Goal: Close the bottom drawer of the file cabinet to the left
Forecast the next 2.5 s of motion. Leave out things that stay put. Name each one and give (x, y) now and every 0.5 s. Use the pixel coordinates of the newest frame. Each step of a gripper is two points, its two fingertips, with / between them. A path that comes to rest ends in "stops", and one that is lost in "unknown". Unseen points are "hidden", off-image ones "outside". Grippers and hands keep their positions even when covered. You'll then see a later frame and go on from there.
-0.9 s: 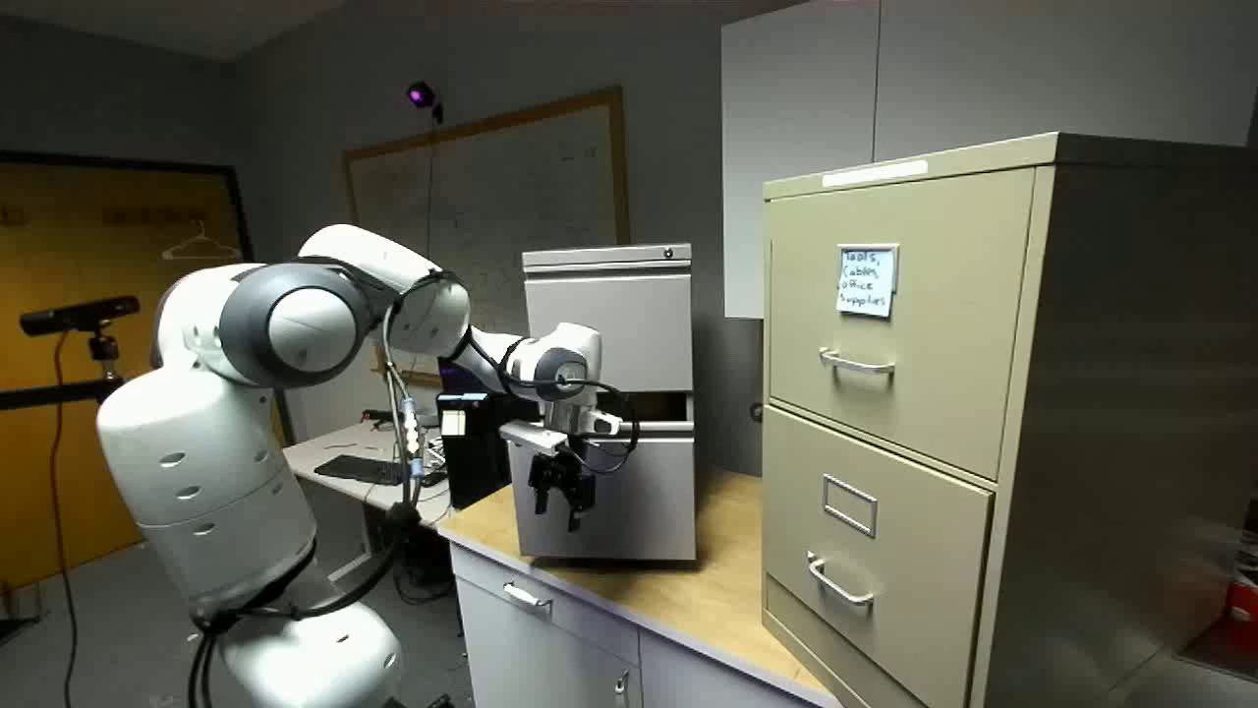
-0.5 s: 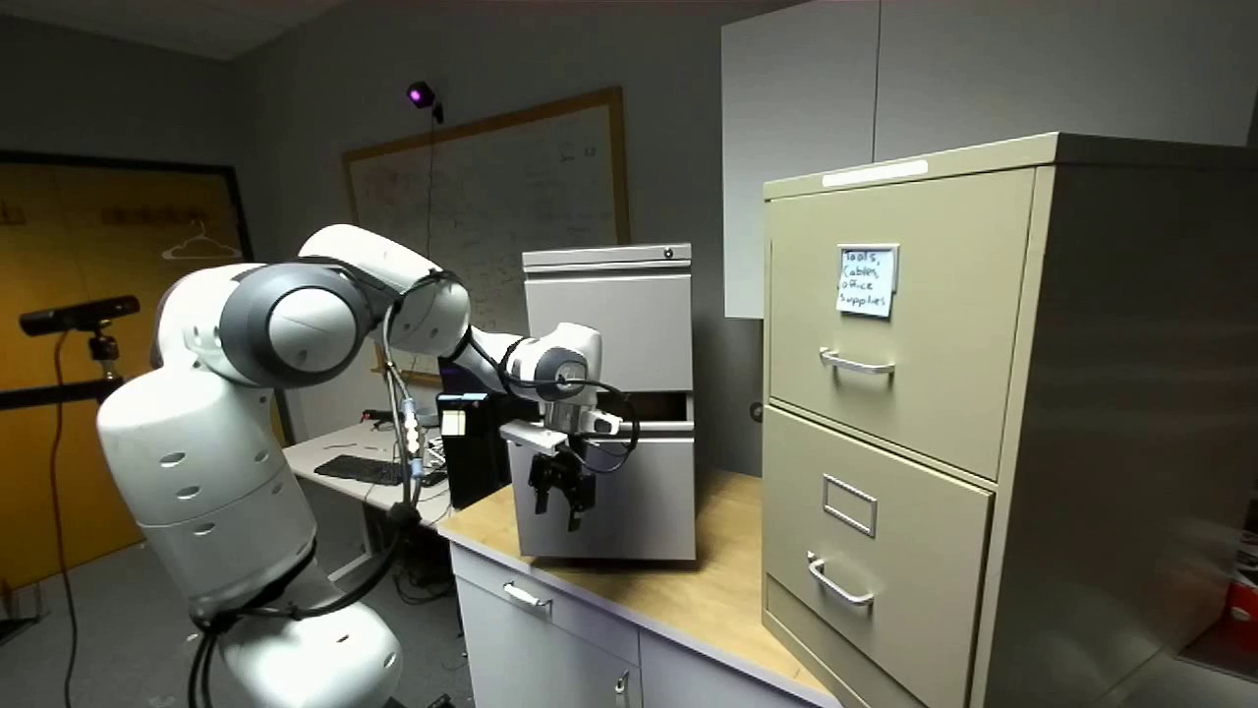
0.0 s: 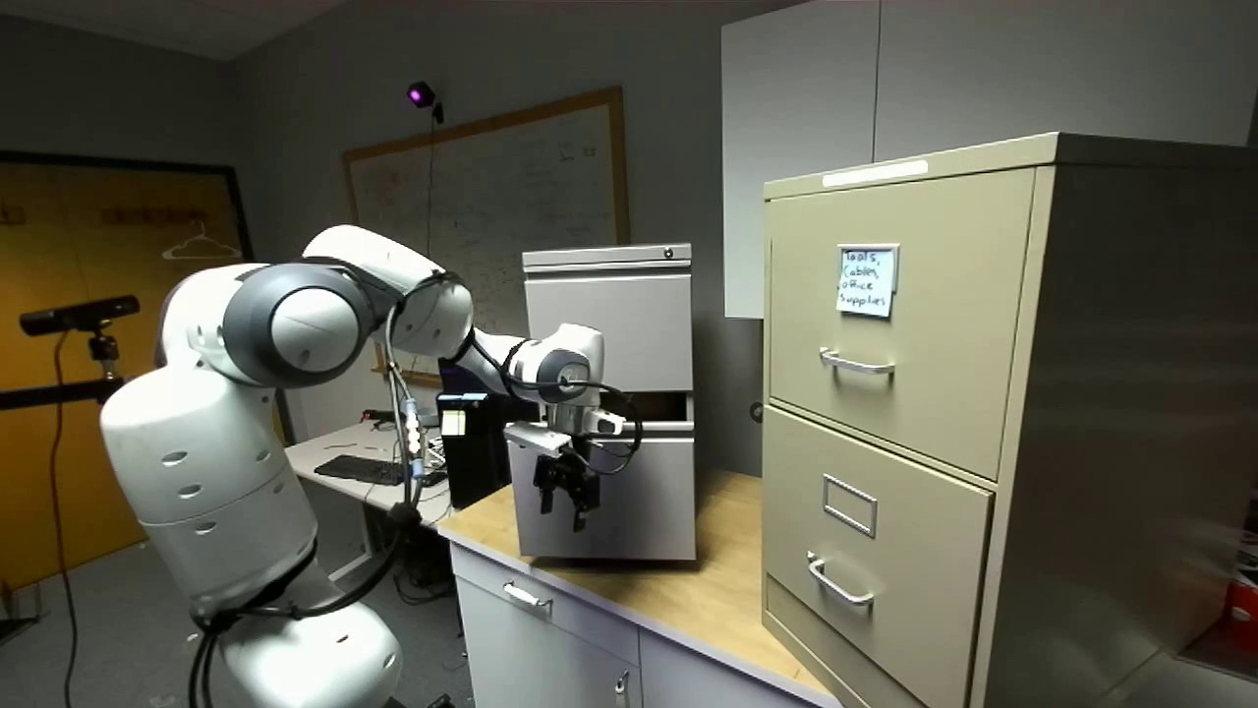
robot gripper: (544, 511)/(578, 529) (592, 495)/(619, 512) (619, 463)/(646, 478) (627, 451)/(655, 464) (625, 439)/(655, 448) (627, 423)/(656, 431)

